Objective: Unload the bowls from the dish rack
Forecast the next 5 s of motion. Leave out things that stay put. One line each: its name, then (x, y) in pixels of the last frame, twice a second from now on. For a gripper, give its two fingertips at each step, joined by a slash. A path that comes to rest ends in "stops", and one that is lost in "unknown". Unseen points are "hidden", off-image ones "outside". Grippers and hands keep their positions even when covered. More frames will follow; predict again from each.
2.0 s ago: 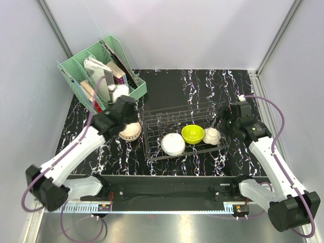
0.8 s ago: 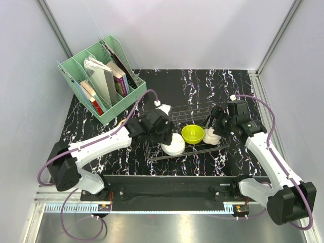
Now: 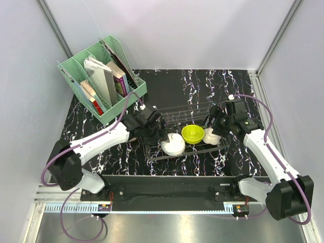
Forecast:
round white bowl: (173, 144) (173, 144) (173, 144) (171, 145) (172, 144) (177, 141) (179, 140) (183, 140) (183, 139) (181, 133) (172, 127)
yellow-green bowl: (193, 134) (193, 134) (193, 134) (190, 135) (191, 134) (194, 132) (195, 131) (194, 128) stops
robot's left gripper: (155, 143)/(169, 141) (158, 146)/(170, 141) (159, 148)/(171, 141) (161, 148)/(172, 141) (161, 146)/(170, 141) (167, 138)/(175, 134) (169, 139)/(178, 135) (177, 137)/(182, 134) (185, 135)/(186, 134) (189, 129)/(190, 128) (182, 125)/(182, 125)
robot's right gripper: (201, 125)/(212, 131) (201, 125)/(212, 131) (200, 125)/(211, 131) (200, 126)/(211, 132) (201, 131)/(211, 137) stops

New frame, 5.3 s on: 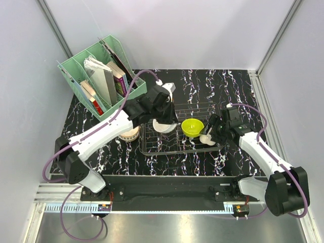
round white bowl: (165, 123) (134, 121) (114, 134) (114, 147) (121, 152) (124, 151) (124, 147) (125, 145) stops
yellow-green bowl: (192, 128) (193, 128) (194, 129) (195, 130) (195, 130) (196, 130) stops
small white flower-shaped bowl: (208, 138) (208, 138) (209, 139) (210, 140) (210, 140) (211, 141) (212, 141) stops
wire dish rack: (180, 129) (181, 129) (182, 130) (183, 130) (183, 130) (184, 130) (186, 131) stops
robot's left gripper: (177, 121)/(177, 121) (143, 120)/(144, 120) (128, 127)/(129, 127) (125, 142)/(125, 142) (133, 153)/(134, 153) (136, 152)/(136, 152) (136, 147)/(137, 147) (135, 142)/(139, 142) (133, 133)/(140, 132) stops
robot's right gripper: (201, 133)/(211, 139) (202, 133)/(212, 139) (205, 134)/(214, 141) (205, 135)/(214, 142) (206, 135)/(215, 142) (206, 136)/(216, 143) (207, 136)/(218, 144) (208, 133)/(219, 141) (206, 130)/(217, 137) (205, 129)/(213, 134) (204, 127)/(210, 131)

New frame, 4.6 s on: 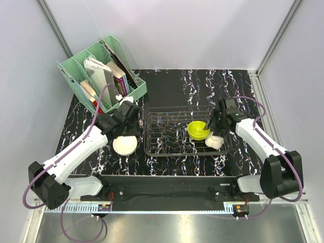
yellow-green bowl: (198, 130) (197, 130) (197, 129) (206, 110) (238, 104) (244, 111) (241, 119) (239, 122) stops
robot's left gripper: (131, 131)/(138, 131) (130, 132)/(137, 131) (129, 134)/(137, 133) (129, 135)/(136, 135) (128, 137)/(135, 136) (127, 138)/(134, 138) (127, 139)/(134, 138) (127, 140)/(134, 139) (127, 141)/(134, 141) (128, 141)/(134, 141) (138, 131)/(148, 130)
robot's right gripper: (205, 129)/(213, 134) (205, 128)/(209, 130) (207, 131)/(207, 131) (211, 117)/(211, 117) (260, 104)/(260, 104) (253, 119)/(253, 119) (247, 130)/(247, 130) (247, 130)/(247, 130) (246, 128)/(250, 132) (253, 113)/(260, 122) (226, 113)/(235, 118)

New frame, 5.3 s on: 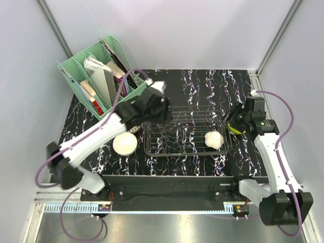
robot's left gripper: (162, 118)/(173, 118) (190, 127)/(200, 128) (188, 133)/(198, 133) (184, 133)/(193, 134) (182, 135)/(191, 136) (179, 136)/(188, 137) (178, 136)/(188, 137) (178, 137)/(187, 138) (178, 137)/(187, 138) (178, 137)/(188, 138) (181, 135)/(191, 136)
robot's right gripper: (222, 119)/(230, 124) (212, 129)/(220, 133) (208, 135)/(219, 138) (210, 137)/(221, 140) (206, 136)/(216, 138) (202, 126)/(215, 129) (203, 131)/(218, 134) (204, 133)/(217, 135) (208, 132)/(213, 133) (204, 129)/(218, 131) (203, 131)/(218, 133)

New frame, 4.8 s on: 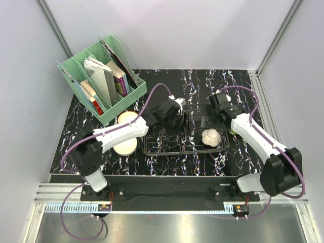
wire dish rack: (185, 130) (185, 130) (185, 130) (184, 130) (182, 129) (180, 128) stops
robot's left gripper: (181, 134)/(191, 135) (184, 134)/(194, 135) (183, 137)/(193, 138) (185, 138)/(195, 138) (188, 136)/(198, 136) (189, 140)/(199, 137) (189, 140)/(199, 138) (191, 137)/(201, 135) (194, 137)/(204, 135) stops
robot's right gripper: (204, 126)/(219, 129) (203, 133)/(219, 136) (203, 135)/(217, 137) (203, 135)/(216, 137) (203, 135)/(215, 137) (200, 135)/(210, 137) (198, 130)/(209, 133) (199, 127)/(210, 131) (201, 120)/(212, 124) (206, 117)/(216, 120) (206, 116)/(217, 120)

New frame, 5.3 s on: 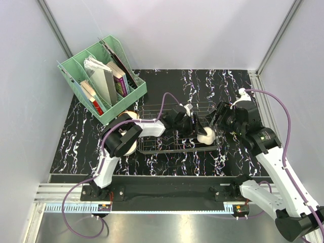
small white flower-shaped bowl: (206, 136) (209, 137) (210, 136) (211, 136) (212, 136) (211, 136) (210, 136) (206, 134) (197, 132) (196, 136) (196, 140)
robot's left gripper: (198, 136)/(206, 134) (202, 136)/(207, 133) (204, 135)/(207, 134) (205, 135)/(207, 134) (205, 134)/(206, 133) (206, 133)/(206, 133) (206, 132)/(206, 132) (205, 132)/(205, 132) (202, 131)/(202, 131) (204, 141)/(204, 141) (201, 145)/(203, 146)
robot's right gripper: (206, 117)/(217, 121) (206, 119)/(216, 123) (206, 120)/(216, 124) (206, 121)/(216, 125) (206, 123)/(217, 127) (207, 123)/(217, 128) (207, 123)/(218, 128) (208, 123)/(219, 128) (210, 124)/(221, 129) (210, 126)/(221, 130) (212, 128)/(223, 133)

